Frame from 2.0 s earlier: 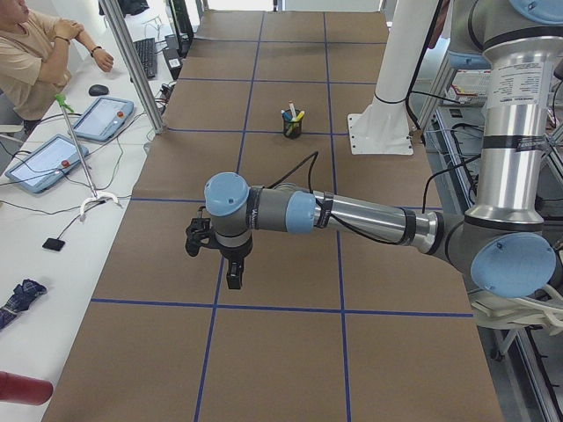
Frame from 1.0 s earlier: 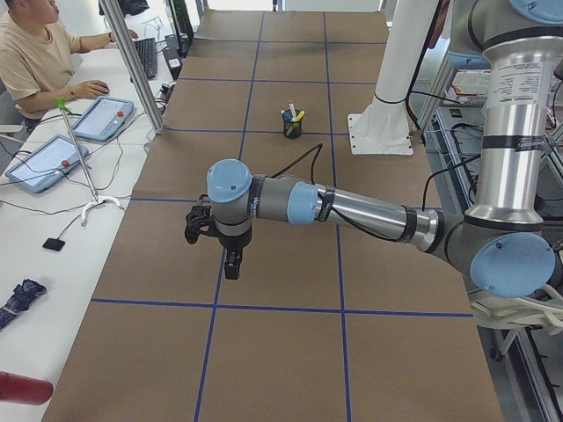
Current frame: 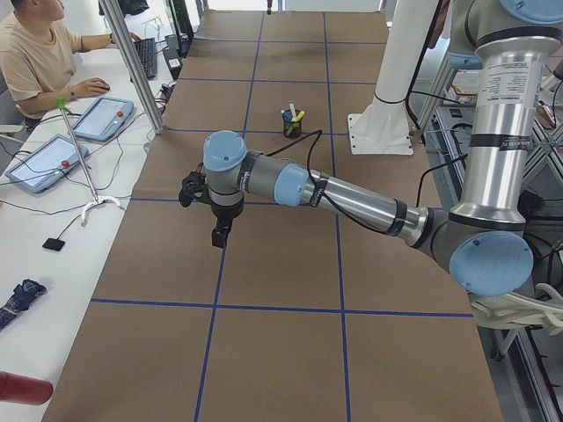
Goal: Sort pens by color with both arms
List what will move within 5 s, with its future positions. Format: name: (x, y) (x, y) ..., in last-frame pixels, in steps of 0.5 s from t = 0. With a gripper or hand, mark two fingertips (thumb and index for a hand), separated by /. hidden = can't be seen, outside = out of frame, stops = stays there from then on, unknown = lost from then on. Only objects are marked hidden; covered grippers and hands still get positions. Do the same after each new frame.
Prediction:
robot's left gripper: (223, 243)/(233, 216) (214, 208)/(224, 183) (225, 170)/(227, 147) (246, 144)/(244, 124) (267, 131)/(266, 114) (276, 122)/(276, 107) (274, 116)/(274, 105) (281, 115)/(281, 109) stops

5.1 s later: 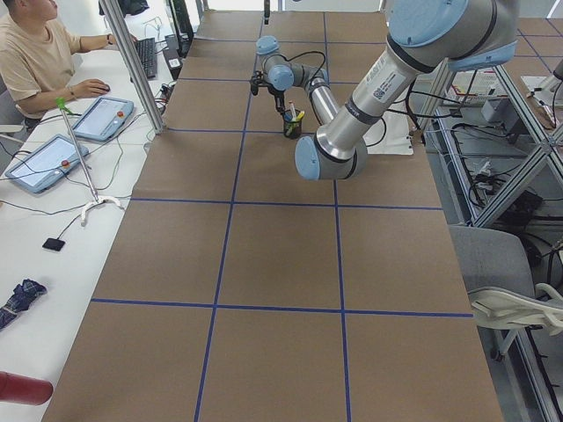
blue pen: (289, 121) (289, 121) (290, 115) (291, 104) (280, 98) (259, 96) (239, 94) (228, 96) (220, 101) (219, 105) (228, 109)
hand on the right: (131, 40)/(138, 40) (132, 41)/(140, 42) (135, 43)/(143, 44) (138, 44)/(147, 44) (140, 45)/(149, 45) (140, 45)/(150, 45) (141, 46)/(150, 46) (138, 44)/(148, 44) (135, 42)/(144, 41) stops
robot's left gripper: (283, 115)/(283, 111) (284, 114)/(284, 111) (284, 110)/(284, 107) (286, 99)/(287, 96) (280, 85)/(280, 82) (259, 80)/(259, 76) (239, 86)/(239, 83) (228, 88)/(228, 86) (220, 93)/(221, 91) (220, 97)/(220, 94) (222, 101)/(223, 89)

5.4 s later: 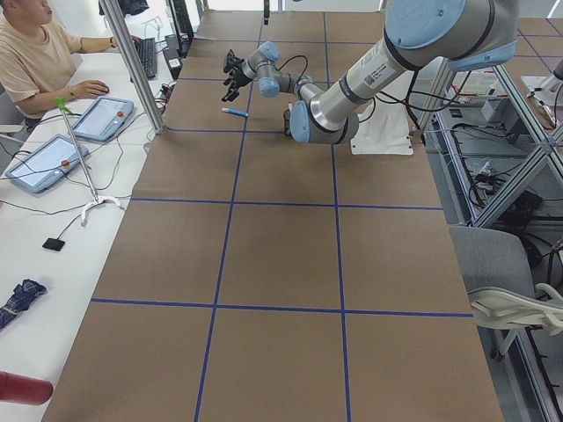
hand on the left: (102, 84)/(109, 90) (99, 84)/(106, 83) (96, 83)/(102, 76) (112, 75)/(121, 74) (123, 69)/(135, 73) (123, 69)/(134, 72) (122, 68)/(134, 72) (118, 72)/(128, 76) (108, 80)/(116, 85) (102, 85)/(109, 91) (102, 85)/(109, 91)
robot's left gripper: (223, 101)/(225, 86) (223, 91)/(226, 76) (234, 104)/(238, 89) (240, 130)/(248, 115) (238, 157)/(250, 140) (240, 175)/(252, 155) (242, 180)/(253, 160) stops
robot's right gripper: (266, 25)/(266, 18) (266, 25)/(265, 18) (265, 28)/(266, 21) (265, 38)/(267, 32) (267, 53)/(272, 48) (276, 77)/(284, 72) (283, 95)/(292, 91) (285, 104)/(292, 100) (287, 107)/(293, 103) stops

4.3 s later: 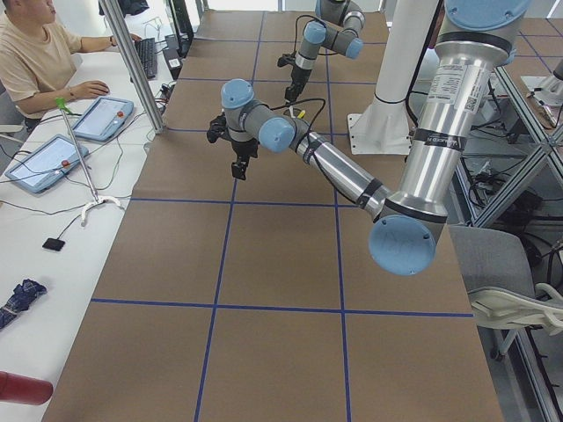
white marker with red cap: (293, 117) (293, 115) (293, 112) (291, 104) (288, 94) (274, 89) (247, 91) (220, 92) (208, 97) (206, 105) (209, 108)
hand on the left: (102, 85)/(109, 91) (102, 85)/(109, 91) (102, 85)/(109, 91) (102, 85)/(109, 91) (102, 85)/(109, 91) (109, 77)/(117, 80) (126, 58)/(135, 55) (143, 39)/(153, 30) (144, 29)/(153, 21) (136, 25)/(142, 21) (98, 50)/(103, 53)
robot's right gripper: (287, 107)/(292, 104) (288, 107)/(291, 105) (288, 104)/(290, 103) (288, 94)/(290, 93) (288, 79)/(289, 78) (273, 76)/(274, 75) (245, 79)/(246, 78) (220, 84)/(222, 83) (202, 86)/(204, 84) (205, 96)/(207, 93) (213, 103)/(214, 101)

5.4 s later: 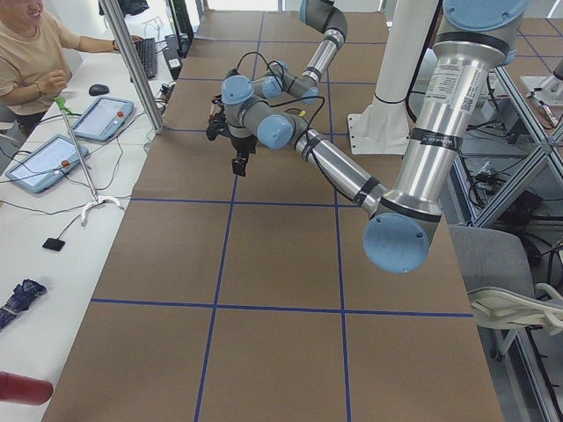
white marker with red cap: (212, 110) hidden hidden hidden hidden hidden (228, 120) stops
hand on the left: (63, 74)/(68, 83) (65, 77)/(69, 85) (67, 79)/(71, 87) (65, 80)/(70, 87) (59, 78)/(64, 85) (53, 75)/(59, 83) (44, 79)/(51, 87) (31, 95)/(36, 104) (18, 111)/(21, 121) (10, 120)/(12, 130) (8, 120)/(11, 129)
hand on the right: (134, 41)/(143, 40) (126, 43)/(134, 41) (119, 45)/(126, 42) (106, 51)/(112, 49) (87, 60)/(93, 61) (68, 69)/(74, 74) (55, 75)/(61, 82) (57, 73)/(63, 79) (60, 71)/(64, 76) (61, 69)/(65, 74) outside
robot's left gripper: (243, 175)/(252, 154) (242, 174)/(252, 154) (242, 174)/(252, 154) (242, 173)/(252, 153) (241, 157)/(246, 136) (257, 137)/(256, 119) (279, 122)/(276, 108) (280, 111)/(277, 100) (278, 113)/(281, 102) (277, 119)/(288, 108) (287, 122)/(294, 116)
robot's right gripper: (213, 102)/(215, 100) (221, 107)/(223, 104) (227, 109)/(229, 103) (226, 109)/(231, 96) (230, 95)/(235, 84) (238, 76)/(243, 66) (246, 65)/(251, 56) (247, 57)/(250, 49) stops

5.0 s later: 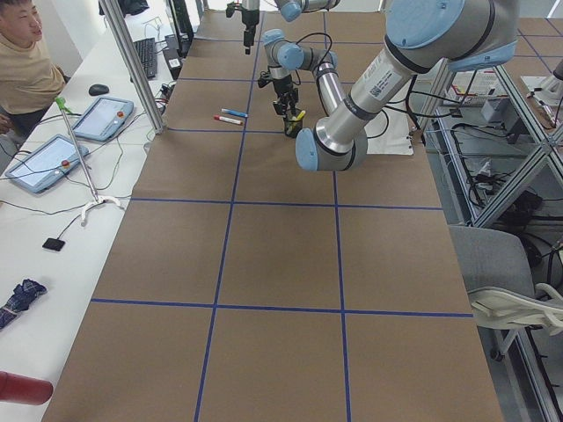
green highlighter: (293, 125) (293, 125) (293, 125) (293, 125) (293, 125) (293, 125) (290, 123) (288, 121) (286, 115) (284, 105) (282, 98)
yellow highlighter: (296, 121) (296, 121) (296, 121) (296, 121) (296, 121) (295, 121) (292, 122) (289, 123) (287, 122) stops
robot's left gripper: (287, 122)/(294, 116) (292, 120)/(295, 117) (294, 121)/(299, 116) (296, 122)/(301, 118) (296, 122)/(301, 118) (295, 122)/(300, 118) (293, 122)/(298, 119) (294, 120)/(297, 118) (296, 112)/(299, 110) (297, 102)/(300, 100) (289, 98)/(291, 95)

